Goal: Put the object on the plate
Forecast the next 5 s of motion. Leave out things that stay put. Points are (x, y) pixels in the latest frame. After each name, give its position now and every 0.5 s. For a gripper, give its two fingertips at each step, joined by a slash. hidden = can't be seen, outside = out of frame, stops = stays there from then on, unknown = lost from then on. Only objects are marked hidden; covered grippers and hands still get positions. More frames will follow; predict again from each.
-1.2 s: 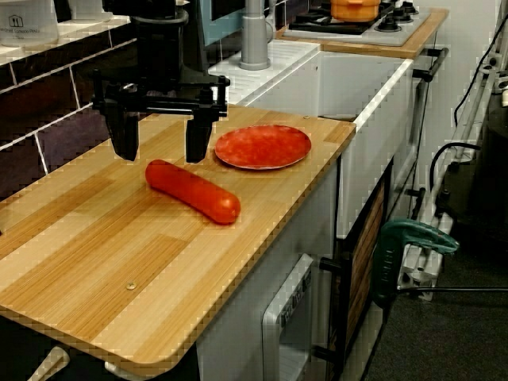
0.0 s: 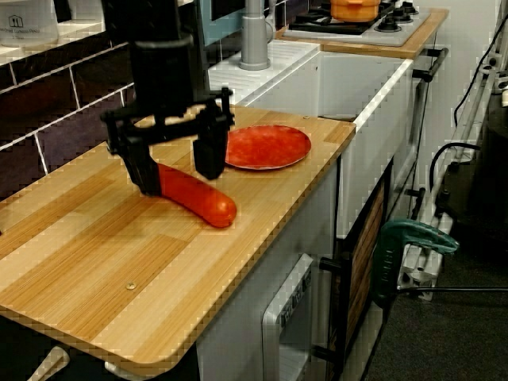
red toy sausage: (192, 194) (191, 195) (189, 195) (189, 196) (190, 196) (194, 189) (210, 154) (225, 118) (240, 116) (254, 121) (269, 126)
black robot gripper: (153, 194)/(210, 178) (158, 186)/(212, 169) (162, 183)/(214, 166) (164, 189)/(215, 172) (170, 201)/(214, 185) (178, 205)/(216, 190) (192, 169)/(233, 160) (206, 132)/(250, 129) (220, 129)/(264, 128) (235, 134)/(276, 135) (250, 139)/(289, 141)

